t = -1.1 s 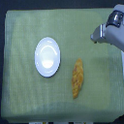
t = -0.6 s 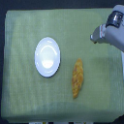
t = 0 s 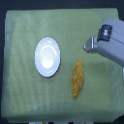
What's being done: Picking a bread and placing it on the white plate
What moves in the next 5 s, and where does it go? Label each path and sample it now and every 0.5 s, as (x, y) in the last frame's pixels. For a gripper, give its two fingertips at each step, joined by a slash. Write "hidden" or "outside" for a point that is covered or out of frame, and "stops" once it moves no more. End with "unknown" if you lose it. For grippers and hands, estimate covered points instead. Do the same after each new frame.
golden bread: (78, 78) (78, 78) (78, 78) (78, 78) (78, 78) (78, 78) (78, 77) (78, 77) (77, 76) (73, 71) (66, 62)
robot gripper: (88, 53)/(104, 55) (80, 62)/(96, 65) (74, 70)/(90, 72) (71, 72)/(87, 73) (72, 72)/(86, 73) (73, 72)/(86, 73) (74, 71)/(85, 73) (73, 71)/(84, 72) (73, 70)/(83, 71) (69, 64)/(79, 65) (62, 54)/(72, 55)

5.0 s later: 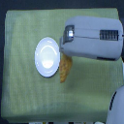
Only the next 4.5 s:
golden bread: (66, 62) (52, 56) (46, 53) (45, 54) (45, 55) stops
robot gripper: (62, 54)/(72, 55) (48, 47)/(58, 48) (42, 45)/(51, 46) (41, 46)/(52, 47) (39, 47)/(52, 48) (39, 46)/(53, 47) (39, 42)/(54, 44) (40, 39)/(56, 40) (46, 37)/(62, 39) (58, 40)/(75, 41)

